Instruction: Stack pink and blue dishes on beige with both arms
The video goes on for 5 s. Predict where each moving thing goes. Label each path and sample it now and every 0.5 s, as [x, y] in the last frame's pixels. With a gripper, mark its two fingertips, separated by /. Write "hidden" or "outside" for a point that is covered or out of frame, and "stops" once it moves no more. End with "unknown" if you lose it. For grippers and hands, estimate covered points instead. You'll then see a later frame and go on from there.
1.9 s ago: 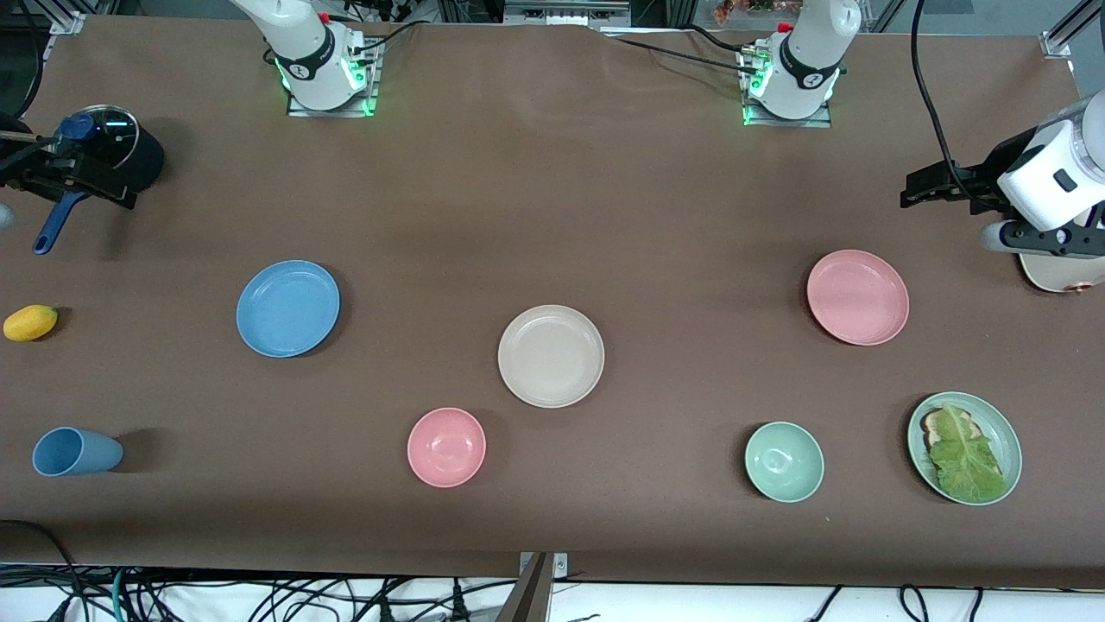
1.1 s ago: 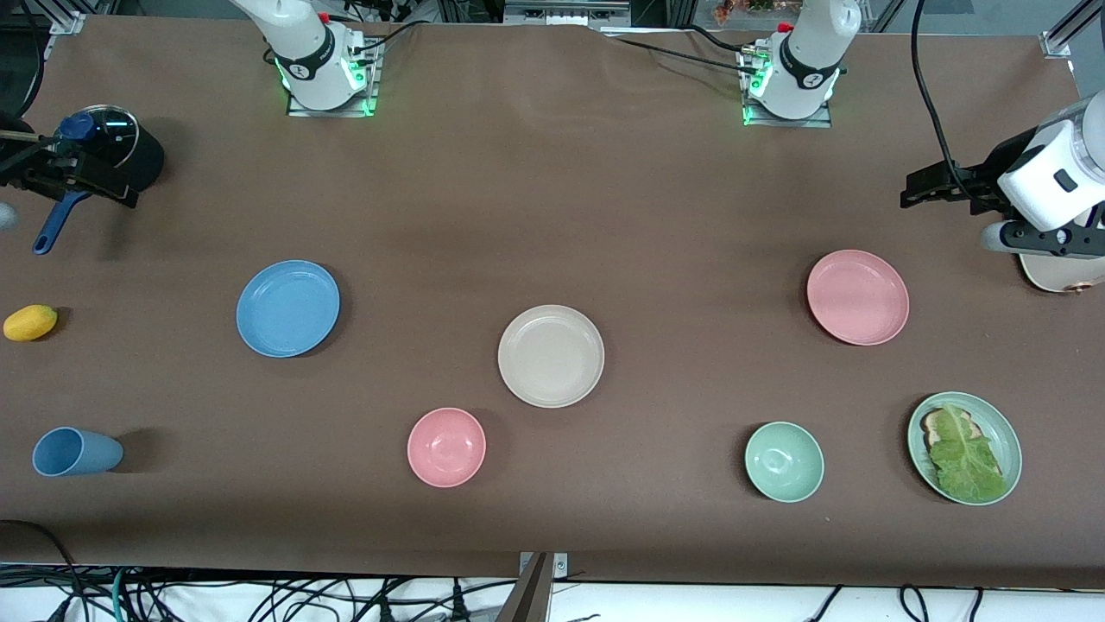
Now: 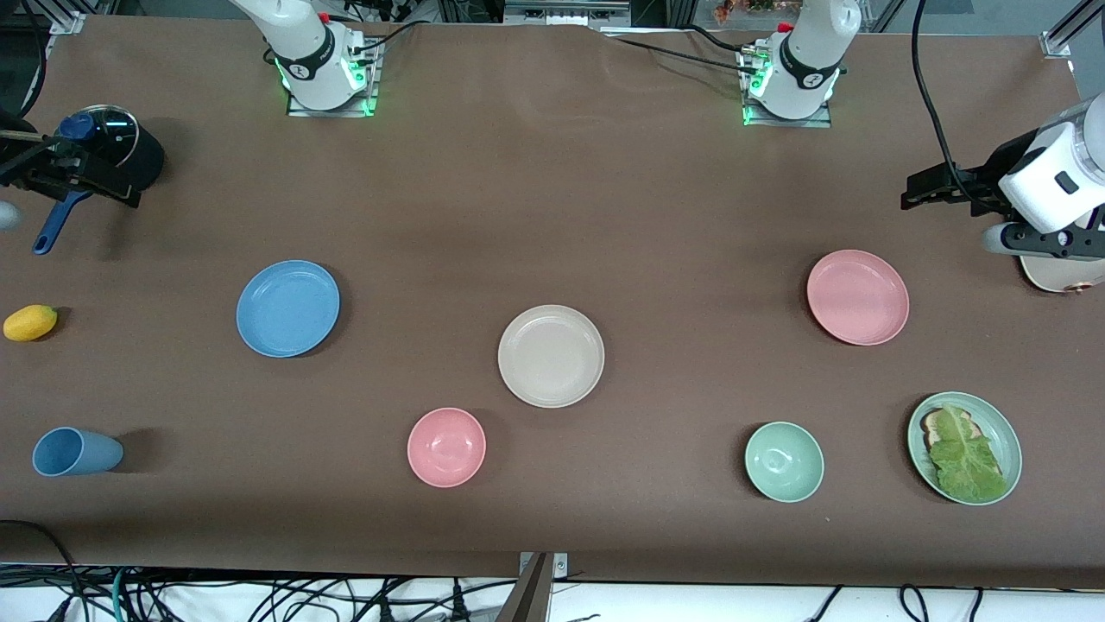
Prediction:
robot's left gripper: [905, 201]/[969, 208] [904, 213]/[968, 220] [861, 254]/[921, 262] [852, 279]/[908, 285] [873, 301]/[926, 306] [895, 297]/[942, 307] [890, 284]/[934, 296] [896, 281]/[935, 296] [893, 289]/[928, 302] [887, 292]/[918, 303] [887, 294]/[909, 301]

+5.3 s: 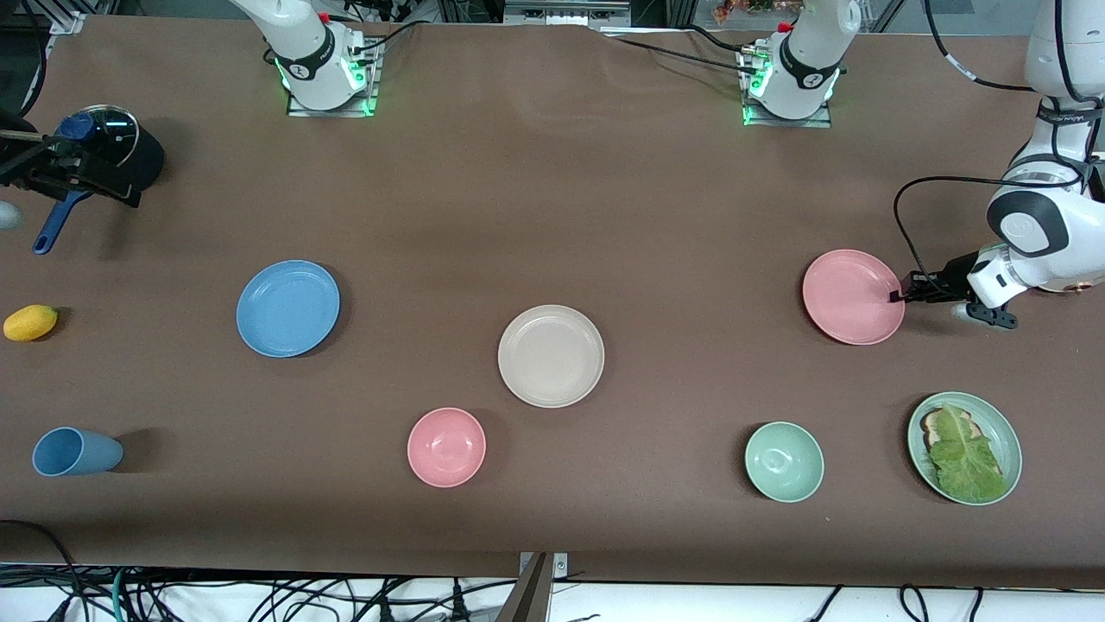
pink plate: [855, 297] [857, 302] [863, 305] [872, 300] [849, 301] [770, 308] [669, 309] [601, 329] [574, 336] [554, 339] [556, 343]
robot's left gripper: [892, 298]/[898, 300] [895, 301]/[897, 302] [905, 316]/[907, 317] [923, 310]/[924, 310] [908, 310]/[910, 310] [823, 315]/[825, 316] [723, 309]/[725, 309] [650, 322]/[653, 322] [610, 323]/[612, 323] stops

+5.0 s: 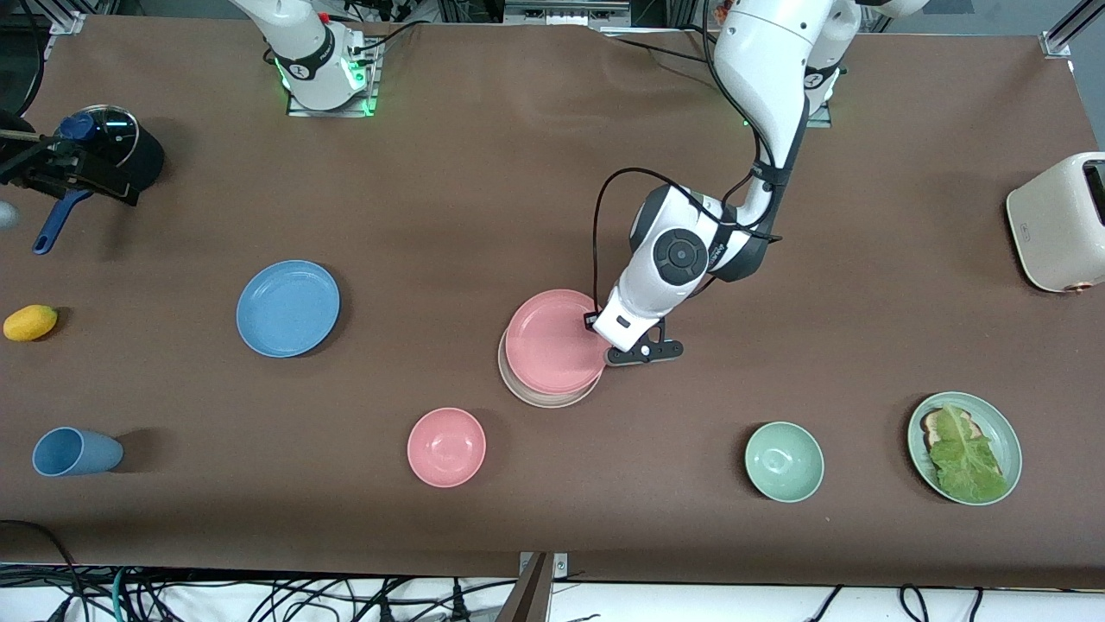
blue plate: [288, 308] [288, 308] [288, 308] [288, 308] [288, 308] [288, 308] [288, 308] [288, 308] [289, 314] [291, 321] [321, 321]
robot's left gripper: [606, 331]/[608, 330] [602, 337]/[605, 337] [593, 344]/[610, 342] [598, 355]/[630, 351] [659, 371]/[700, 370] [752, 387]/[794, 396] [824, 388]/[865, 402] [860, 360]/[901, 376] [903, 331]/[954, 346] [955, 293]/[1011, 308] [973, 245]/[1027, 261]
robot's right gripper: [67, 194]/[133, 200] [75, 188]/[140, 194] [81, 190]/[145, 196] [86, 191]/[150, 198] [123, 238]/[179, 246] [177, 271]/[221, 277] [211, 287]/[243, 291] [227, 296]/[253, 303] [246, 305]/[253, 306] [252, 312]/[253, 312] [261, 318]/[263, 318]

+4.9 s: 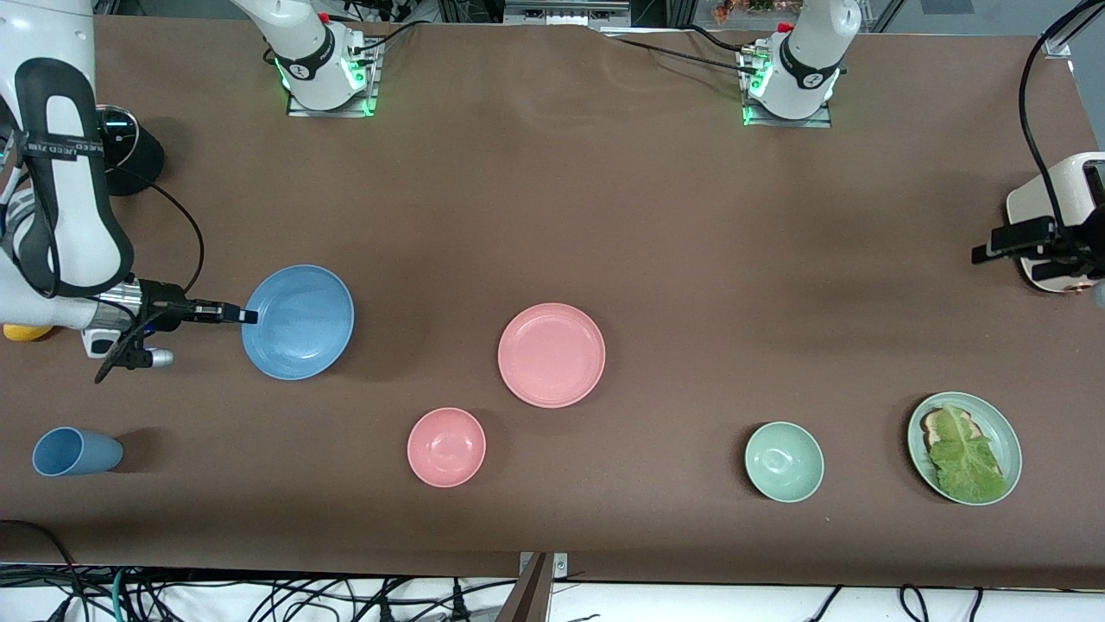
blue plate: [297, 321] [399, 318] [504, 334] [540, 342] [549, 354] stops
robot's left gripper: [975, 257]/[1030, 273] [977, 236]/[1033, 253] [975, 220]/[1047, 234] [955, 190]/[1029, 196] [940, 166]/[1011, 173] [933, 160]/[1001, 165] [925, 160]/[992, 165] [917, 181]/[984, 186] [909, 197]/[975, 203] [906, 205]/[971, 211] [899, 206]/[965, 214]
robot's right gripper: [254, 317]/[255, 317] [343, 319]/[345, 318] [453, 327]/[455, 328] [489, 335]/[492, 335] [494, 346]/[500, 346] [451, 350]/[492, 353] [317, 324]/[367, 333] [160, 294]/[224, 290] [119, 261]/[183, 253] [113, 234]/[181, 231] [97, 220]/[159, 220]

